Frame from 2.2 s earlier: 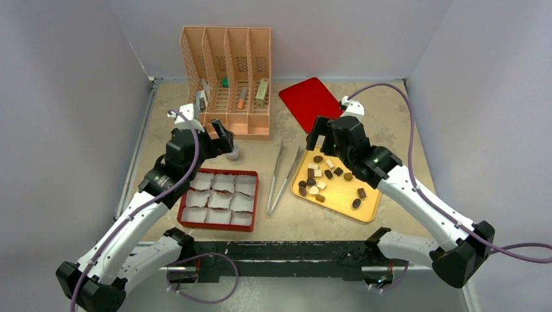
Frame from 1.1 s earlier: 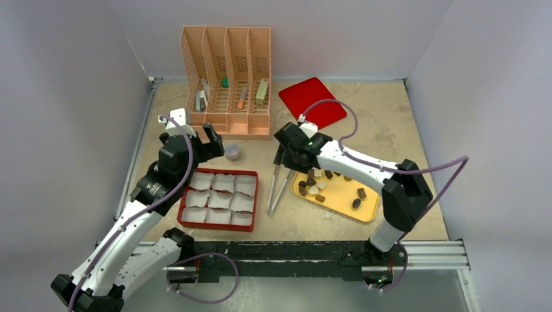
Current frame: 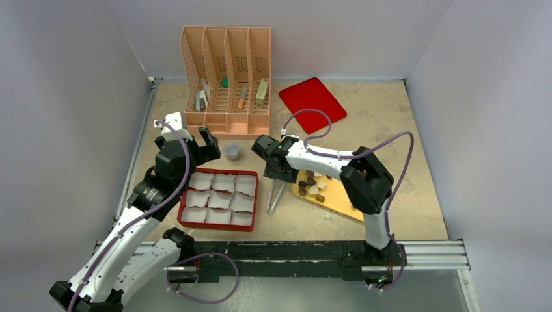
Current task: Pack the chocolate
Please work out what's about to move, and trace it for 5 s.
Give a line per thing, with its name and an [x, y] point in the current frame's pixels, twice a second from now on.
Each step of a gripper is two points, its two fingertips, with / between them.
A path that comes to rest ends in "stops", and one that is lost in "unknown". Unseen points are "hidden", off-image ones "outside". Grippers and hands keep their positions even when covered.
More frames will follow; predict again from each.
metal tongs: [280, 178] [280, 178] [280, 178] [280, 178] [285, 174] [288, 170] [289, 168] [301, 167] [316, 168] [321, 171] [322, 174]
robot's left gripper: [187, 144]/[215, 138] [187, 144]/[215, 138] [187, 144]/[215, 138] [187, 144]/[214, 138] [194, 145]/[220, 140] [209, 144]/[232, 137] [216, 139]/[237, 132] [203, 137]/[230, 133] [201, 141]/[227, 139] [195, 141]/[223, 138] [195, 141]/[223, 138]
robot's right gripper: [274, 177]/[290, 180] [275, 180]/[289, 183] [274, 180]/[287, 183] [275, 180]/[287, 182] [279, 177]/[290, 178] [278, 168]/[290, 165] [279, 168]/[291, 164] [304, 172]/[316, 169] [316, 173]/[326, 172] [318, 184]/[328, 182] [320, 186]/[330, 184]

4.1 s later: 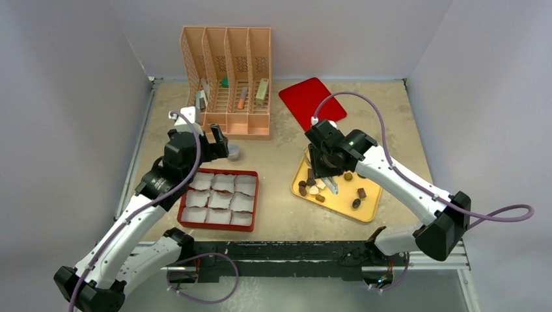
metal tongs: [320, 168] [321, 172] [322, 175] [323, 178] [324, 176] [324, 173] [318, 171] [299, 172] [282, 177] [259, 187] [257, 190]
robot's left gripper: [199, 141]/[226, 138] [195, 141]/[223, 138] [196, 141]/[223, 138] [196, 141]/[223, 138] [196, 141]/[223, 138] [195, 141]/[222, 137] [181, 142]/[209, 136] [159, 142]/[188, 131] [151, 144]/[180, 131] [141, 145]/[170, 130] [139, 147]/[168, 132]
robot's right gripper: [316, 175]/[326, 174] [319, 185]/[328, 184] [320, 187]/[330, 185] [322, 187]/[332, 186] [322, 190]/[331, 189] [323, 186]/[331, 185] [317, 175]/[325, 174] [294, 177]/[302, 174] [274, 177]/[282, 174] [254, 191]/[261, 187] [254, 196]/[261, 191]

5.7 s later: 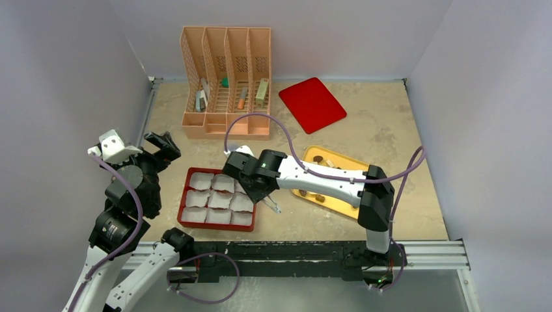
metal tongs: [257, 191] [256, 187] [272, 180] [314, 182] [318, 184] [321, 186] [324, 187] [324, 187] [324, 187] [304, 184] [278, 181]
robot's left gripper: [138, 147]/[167, 132] [139, 147]/[167, 132] [159, 146]/[187, 136] [181, 148]/[209, 143] [179, 149]/[207, 144] [177, 149]/[205, 143] [177, 149]/[205, 144] [177, 149]/[205, 144] [176, 149]/[204, 144] [174, 150]/[202, 144] [158, 145]/[187, 136]
robot's right gripper: [258, 197]/[265, 191] [256, 195]/[264, 189] [266, 182]/[274, 177] [313, 187]/[322, 185] [323, 194]/[333, 192] [323, 196]/[334, 194] [324, 197]/[335, 195] [323, 198]/[334, 197] [323, 198]/[333, 197] [323, 192]/[332, 191] [297, 171]/[306, 169]

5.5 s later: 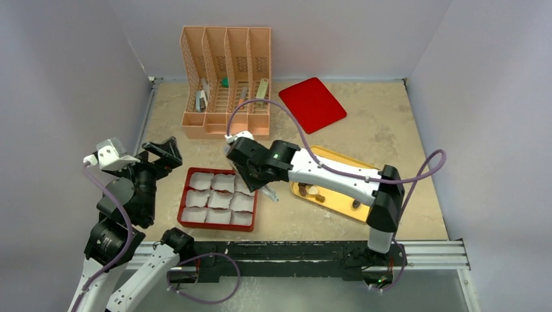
metal tongs: [253, 178] [242, 184] [239, 188] [238, 189] [238, 188] [257, 182] [302, 177] [310, 177] [317, 177] stops
robot's left gripper: [146, 149]/[173, 137] [144, 150]/[170, 136] [145, 148]/[172, 134] [146, 147]/[173, 133] [148, 146]/[175, 133] [155, 147]/[182, 135] [169, 148]/[197, 139] stops
robot's right gripper: [251, 184]/[259, 179] [238, 189]/[245, 184] [236, 192]/[242, 187] [235, 194]/[243, 188] [236, 194]/[244, 187] [253, 186]/[261, 180] [296, 183]/[306, 179] [318, 184]/[326, 182] stops

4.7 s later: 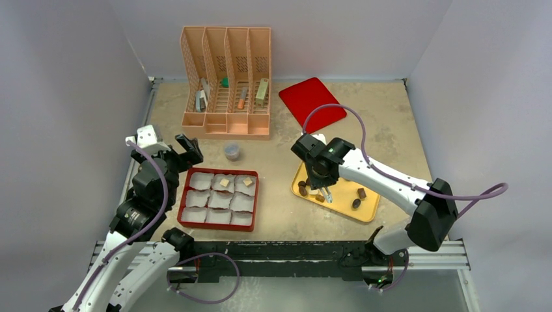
metal tongs: [318, 178] [317, 174] [302, 163] [261, 167] [236, 173] [221, 180] [220, 183] [220, 185] [220, 185] [222, 184] [224, 183]
brown rectangular chocolate: hidden hidden [285, 145] [243, 152] [216, 162] [200, 172] [200, 177] [197, 181] [197, 182] [199, 183] [201, 184]
robot's left gripper: [167, 147]/[195, 139] [167, 147]/[195, 139] [164, 147]/[192, 138] [150, 144]/[177, 132] [140, 146]/[167, 132] stops
robot's right gripper: [317, 186]/[324, 185] [316, 182]/[323, 181] [300, 167]/[307, 166] [254, 170]/[260, 167] [224, 178]/[230, 174] [217, 186]/[222, 182] [217, 188]/[222, 183] [217, 188]/[223, 183] [215, 190]/[221, 185] [217, 191]/[223, 186] [224, 190]/[230, 185]

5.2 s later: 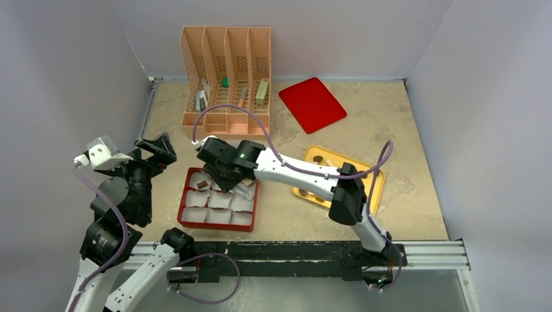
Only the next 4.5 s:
metal tongs: [225, 183] [248, 176] [294, 180] [316, 189] [319, 193] [320, 197] [318, 199] [317, 197] [318, 194] [317, 188]
robot's left gripper: [139, 147]/[165, 133] [153, 149]/[180, 137] [181, 146]/[209, 140] [182, 147]/[210, 141] [182, 147]/[209, 142] [181, 147]/[209, 142] [181, 147]/[209, 141] [181, 147]/[209, 141] [181, 147]/[209, 141] [177, 150]/[205, 143]
robot's right gripper: [224, 187]/[230, 182] [241, 178]/[248, 173] [293, 182]/[301, 178] [314, 195]/[323, 192] [319, 202]/[329, 198] [317, 205]/[328, 201] [317, 207]/[327, 204] [317, 203]/[325, 200] [319, 199]/[326, 197] [319, 194]/[326, 192]

